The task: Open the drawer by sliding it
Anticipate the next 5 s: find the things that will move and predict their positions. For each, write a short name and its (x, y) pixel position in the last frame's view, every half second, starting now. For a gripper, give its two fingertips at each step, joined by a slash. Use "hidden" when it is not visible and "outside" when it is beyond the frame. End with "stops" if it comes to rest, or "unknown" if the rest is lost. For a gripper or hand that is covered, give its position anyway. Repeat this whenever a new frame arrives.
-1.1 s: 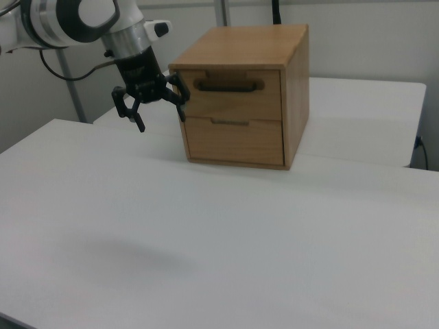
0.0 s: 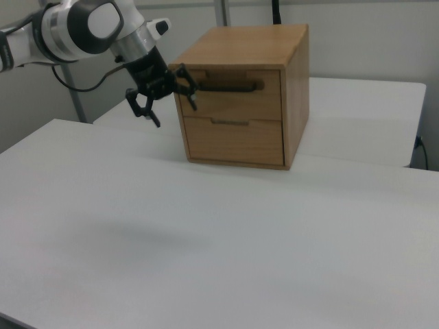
wooden drawer with black handle: (230, 94) (230, 94) (230, 94) (230, 94) (230, 94) (227, 98) (223, 103) (211, 110) (199, 117) (193, 122) (190, 124)
small wooden cabinet: (245, 95) (245, 95) (245, 95) (245, 95) (245, 95) (244, 96) (244, 96) (239, 97) (235, 98) stops
gripper: (195, 110)/(162, 125) (211, 84)/(186, 108) (213, 83)/(202, 108) (210, 85)/(204, 102) (215, 83)/(210, 97) (216, 87)/(213, 94) (210, 93)/(206, 100) (182, 108)/(178, 115) (165, 117)/(160, 124) (155, 126)/(149, 132) (151, 116)/(134, 130)

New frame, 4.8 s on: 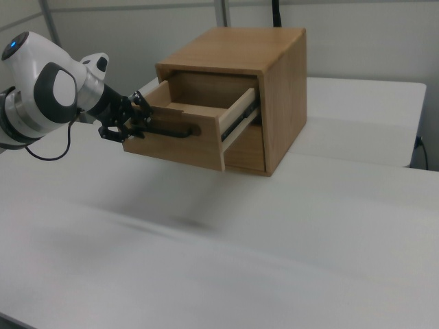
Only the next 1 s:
gripper: (152, 129)/(144, 136) (142, 104)/(111, 118) (121, 118)/(90, 113)

